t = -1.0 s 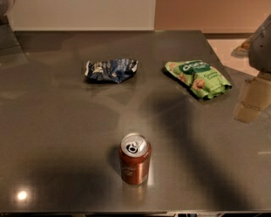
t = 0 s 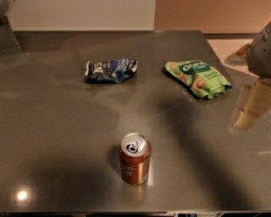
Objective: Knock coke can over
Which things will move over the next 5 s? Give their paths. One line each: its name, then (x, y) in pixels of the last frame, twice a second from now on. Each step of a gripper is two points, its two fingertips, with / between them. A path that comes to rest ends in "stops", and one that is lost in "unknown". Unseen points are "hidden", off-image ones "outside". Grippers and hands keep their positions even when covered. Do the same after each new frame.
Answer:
red coke can: (135, 159) (135, 159) (135, 159) (135, 159) (135, 159) (135, 159) (134, 157) (138, 148) (148, 132) (163, 116) (177, 106)
robot gripper: (234, 131)/(225, 61) (212, 151)/(199, 75) (189, 172)/(172, 89) (174, 181)/(158, 97) (158, 191)/(143, 105) (143, 191)/(131, 116) (128, 174)/(124, 135) (132, 162)/(129, 126) (141, 143)/(138, 109) (158, 127)/(153, 97) (173, 117)/(168, 91)

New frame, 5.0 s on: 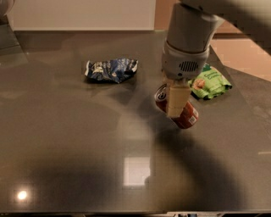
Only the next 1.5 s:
red coke can: (177, 106) (173, 107) (169, 108) (166, 108)
robot gripper: (173, 117)/(168, 91) (176, 123)/(171, 93) (179, 130)/(173, 96) (182, 134)/(175, 97)

